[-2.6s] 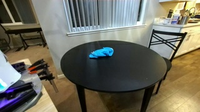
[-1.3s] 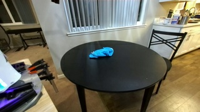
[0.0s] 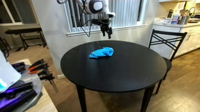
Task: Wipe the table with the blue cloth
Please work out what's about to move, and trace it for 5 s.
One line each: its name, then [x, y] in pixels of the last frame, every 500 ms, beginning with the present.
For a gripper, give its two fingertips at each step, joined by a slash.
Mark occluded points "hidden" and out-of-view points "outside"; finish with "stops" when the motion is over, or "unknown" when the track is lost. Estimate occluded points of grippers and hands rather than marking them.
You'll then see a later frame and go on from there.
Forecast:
blue cloth: [102, 53] [102, 53] [102, 53] [102, 53] [102, 53] [102, 53] [101, 52] [101, 52] [91, 49] [88, 49] [101, 52]
gripper: [110, 39]/[104, 36] [110, 40]/[105, 38] [111, 45]/[106, 43] [109, 53]/[104, 50] [108, 53]/[104, 50] [109, 56]/[106, 54] [109, 54]/[108, 54] [107, 53]/[106, 53] [96, 50]/[95, 49] [92, 49]/[91, 49] [104, 52]/[103, 51]

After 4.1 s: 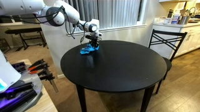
blue cloth: [90, 49] [88, 49] [104, 53] [120, 56] [128, 61] [118, 56] [108, 51] [99, 50] [99, 53] [100, 55] [101, 55]
gripper: [94, 50]/[93, 49] [93, 49]/[91, 49] [107, 52]/[105, 52] [126, 57]/[125, 57] [134, 64]/[133, 63] [127, 60]/[126, 59] [112, 53]/[112, 53] [102, 50]/[101, 49] [103, 53]/[102, 53] [107, 57]/[106, 56] [109, 57]/[106, 55]

